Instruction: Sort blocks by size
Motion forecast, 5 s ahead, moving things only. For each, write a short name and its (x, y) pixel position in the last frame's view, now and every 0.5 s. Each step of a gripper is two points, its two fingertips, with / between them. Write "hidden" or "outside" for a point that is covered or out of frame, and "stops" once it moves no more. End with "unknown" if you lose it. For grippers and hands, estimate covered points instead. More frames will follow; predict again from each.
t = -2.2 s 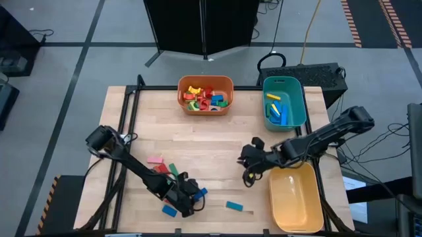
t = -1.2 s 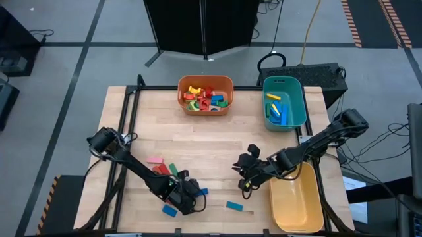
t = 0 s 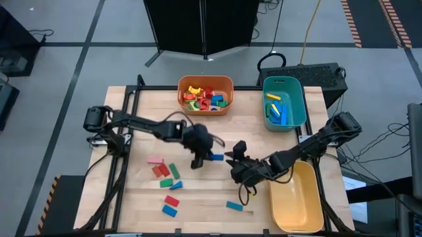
long blue block: (215, 157) (216, 149) (223, 138) (234, 124) (252, 109) hidden hidden (274, 109) stops
robot's left gripper: (213, 156)/(212, 160) (216, 145)/(215, 148) (216, 142)/(215, 145) (211, 131)/(209, 139) (213, 138)/(210, 147) (220, 150)/(217, 158) (224, 153)/(221, 162) (227, 160)/(224, 168) (227, 163)/(223, 172) (228, 167)/(224, 176) (230, 178)/(226, 187)
robot's right gripper: (226, 160)/(225, 153) (223, 148)/(222, 141) (221, 145)/(220, 143) (227, 134)/(227, 132) (254, 110)/(255, 108) (275, 106)/(277, 105) (282, 112)/(283, 111) (281, 115)/(282, 114) (275, 115)/(279, 112) (279, 115)/(282, 112) (279, 117)/(281, 115)

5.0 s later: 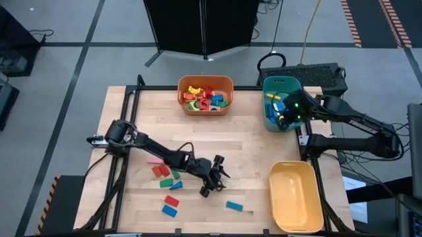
long teal block: (234, 206) (234, 206) (234, 206) (234, 206) (234, 206) (235, 205) (235, 189) (229, 166) (226, 155) (225, 150) (225, 149)
robot's left gripper: (230, 178)/(226, 187) (230, 190)/(227, 200) (234, 197)/(231, 207) (233, 197)/(229, 210) (233, 197)/(230, 210) (232, 201)/(230, 206) (232, 188)/(231, 192) (227, 164)/(227, 168) (221, 154)/(220, 157) (222, 149)/(222, 153) (222, 149)/(222, 153)
robot's right gripper: (279, 117)/(281, 115) (261, 125)/(262, 123) (253, 134)/(254, 133) (250, 138)/(251, 136) (248, 137)/(249, 136) (248, 138)/(249, 136) (245, 149)/(245, 147) (244, 148)/(244, 146) (233, 161)/(232, 155) (230, 156)/(230, 148) (229, 149)/(229, 148)

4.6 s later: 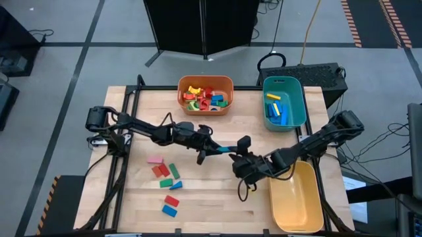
long teal block: (225, 149) (225, 148) (227, 143) hidden hidden hidden (274, 118) stops
robot's left gripper: (222, 149)/(222, 152) (222, 149)/(222, 153) (223, 144)/(222, 150) (223, 143)/(221, 151) (224, 140)/(222, 149) (223, 125)/(223, 134) (222, 124)/(223, 132) (221, 118)/(223, 126) (224, 113)/(226, 120) (220, 135)/(221, 144) (190, 155)/(192, 165)
robot's right gripper: (229, 154)/(229, 148) (229, 149)/(229, 147) (231, 142)/(231, 140) (261, 121)/(262, 119) (284, 115)/(286, 114) (280, 113)/(282, 111) (277, 117)/(283, 113) (264, 115)/(272, 113) (259, 117)/(266, 114) (246, 119)/(252, 115) (232, 123)/(237, 118)

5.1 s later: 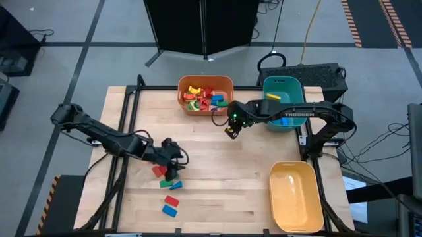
long green block: (174, 170) (174, 170) (174, 171) (177, 171) (189, 164) (202, 155) (209, 151) (214, 147) (219, 143) (235, 130) (247, 120)
robot's left gripper: (185, 158)/(186, 168) (174, 163)/(171, 173) (175, 164)/(171, 174) (176, 165)/(172, 173) (184, 163)/(184, 166) (199, 154)/(199, 156) (208, 150)/(208, 152) (209, 148)/(209, 151) (209, 147)/(209, 151) (202, 142)/(203, 146) (197, 142)/(198, 146)
robot's right gripper: (231, 125)/(236, 119) (230, 135)/(234, 128) (230, 135)/(234, 129) (230, 136)/(234, 129) (235, 143)/(238, 136) (223, 151)/(224, 143) (215, 155)/(216, 146) (213, 152)/(213, 149) (221, 144)/(221, 142) (237, 131)/(237, 129) (253, 120)/(254, 118)

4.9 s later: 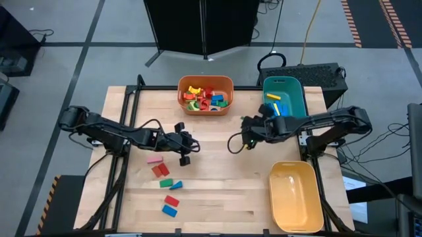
long green block: (247, 120) hidden hidden hidden hidden hidden hidden (285, 105) stops
robot's left gripper: (198, 142)/(199, 146) (191, 140)/(192, 144) (188, 131)/(189, 135) (183, 134)/(184, 137) (184, 137)/(185, 140) (184, 140)/(185, 143) (184, 149)/(185, 152) (167, 153)/(168, 156) (157, 156)/(158, 160) (153, 154)/(157, 163) (158, 157)/(159, 161)
robot's right gripper: (248, 123)/(249, 121) (269, 109)/(270, 107) (277, 102)/(278, 101) (274, 110)/(276, 109) (272, 108)/(276, 106) (268, 94)/(274, 91) (253, 107)/(257, 102) (242, 115)/(246, 110) (241, 116)/(245, 111) (241, 116)/(245, 111) (236, 122)/(239, 116)

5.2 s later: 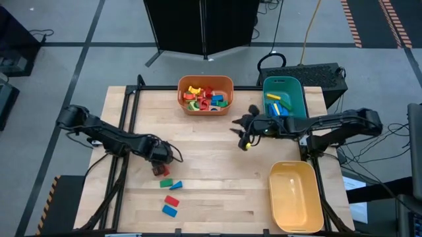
long pink block: hidden (187, 155) (194, 157) (200, 163) (203, 165) (203, 164) (205, 158) (213, 145) (232, 129) (251, 117) hidden
robot's left gripper: (161, 156)/(162, 159) (188, 155)/(188, 158) (196, 156)/(196, 159) (201, 165)/(201, 167) (203, 166)/(202, 168) (203, 161)/(202, 164) (200, 153)/(199, 158) (191, 149)/(191, 155) (187, 151)/(187, 157) stops
robot's right gripper: (230, 128)/(232, 122) (214, 151)/(213, 145) (209, 160)/(207, 154) (204, 166)/(201, 161) (203, 166)/(201, 163) (203, 164)/(202, 162) (207, 157)/(206, 155) (215, 145)/(215, 143) (227, 131)/(228, 129) (255, 111)/(256, 109) (277, 109)/(278, 107)

